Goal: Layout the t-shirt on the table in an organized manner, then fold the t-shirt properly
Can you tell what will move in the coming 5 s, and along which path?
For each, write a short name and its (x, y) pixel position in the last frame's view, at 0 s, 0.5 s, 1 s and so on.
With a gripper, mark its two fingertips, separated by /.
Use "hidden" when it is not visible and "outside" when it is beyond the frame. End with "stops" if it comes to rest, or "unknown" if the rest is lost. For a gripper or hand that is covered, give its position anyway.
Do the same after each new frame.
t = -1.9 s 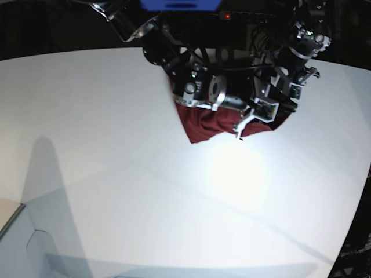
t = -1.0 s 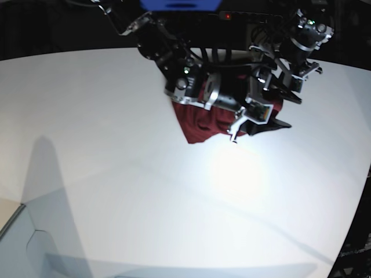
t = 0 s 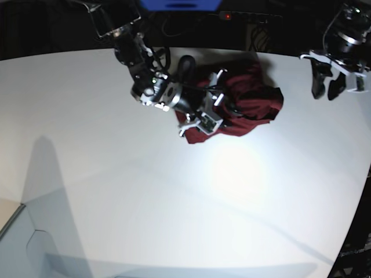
dark red t-shirt: (224, 100) (222, 100) (220, 100) (221, 100) (219, 101) (223, 103) (243, 111) (248, 112) (250, 116) stops
robot's left gripper: (325, 98)/(312, 96) (305, 141)/(293, 139) (291, 119)/(280, 118) (319, 141)/(307, 140) (279, 115)/(267, 112) (279, 128)/(269, 126) (309, 124)/(299, 123) (316, 144)/(304, 143) (291, 105)/(279, 104) (288, 80)/(275, 78) (272, 61)/(260, 60)
robot's right gripper: (244, 115)/(236, 125) (251, 81)/(245, 91) (241, 74)/(235, 84) (241, 77)/(234, 88) (241, 78)/(234, 88) (241, 78)/(235, 88) (237, 81)/(230, 91) (236, 80)/(230, 90) (207, 115)/(199, 123) (200, 118)/(191, 128) (201, 119)/(191, 129)

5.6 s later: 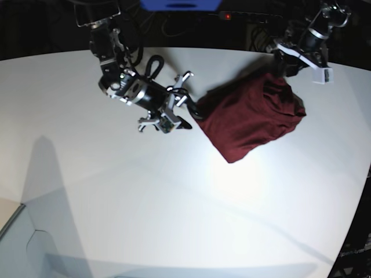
dark red t-shirt: (250, 116) (250, 116) (250, 116) (251, 112) (252, 110) (252, 109) (252, 109) (252, 109) (252, 109) (252, 109) (238, 117)
robot's left gripper: (285, 78)/(274, 78) (290, 81)/(280, 84) (282, 81)/(282, 81) (273, 65)/(273, 65) (252, 58)/(252, 59) (267, 55)/(248, 57) (289, 64)/(268, 67) (295, 72)/(270, 76) (289, 71)/(264, 77) (289, 93)/(265, 100) (275, 103)/(256, 112)
robot's right gripper: (201, 118)/(192, 128) (203, 117)/(193, 127) (203, 117)/(193, 126) (203, 117)/(193, 127) (203, 116)/(193, 126) (203, 117)/(193, 127) (202, 120)/(193, 130) (197, 122)/(184, 134) (189, 127)/(176, 139) (189, 126)/(176, 137) (185, 126)/(172, 137)

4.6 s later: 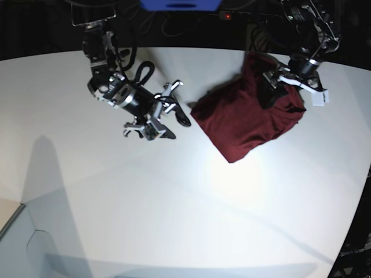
dark red t-shirt: (252, 109) (234, 119) (208, 121) (179, 122) (151, 123) (145, 127) (146, 131) (146, 134) (147, 135) (151, 137) (154, 138)
robot's left gripper: (286, 97)/(264, 105) (268, 108)/(249, 116) (233, 128)/(229, 128) (207, 150)/(204, 146) (149, 151)/(149, 146) (141, 147)/(142, 143) (140, 170)/(145, 145) (133, 192)/(141, 164) (197, 227)/(186, 200) (290, 164)/(283, 158) (303, 149)/(295, 145)
robot's right gripper: (189, 126)/(176, 137) (185, 127)/(173, 138) (163, 137)/(149, 146) (112, 152)/(96, 158) (82, 144)/(67, 146) (78, 135)/(63, 137) (79, 131)/(64, 134) (78, 131)/(64, 134) (98, 139)/(83, 141) (118, 124)/(103, 126) (119, 120)/(104, 122)

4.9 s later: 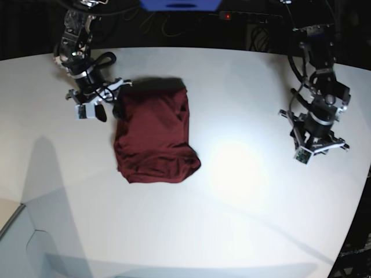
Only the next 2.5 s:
robot's left gripper: (306, 154)/(298, 150) (296, 123)/(296, 123) (272, 49)/(272, 49) (262, 24)/(261, 24) (249, 8)/(249, 8) unknown
robot's right gripper: (122, 120)/(107, 122) (79, 107)/(79, 107) (71, 55)/(70, 55) (93, 15)/(92, 15) outside unknown

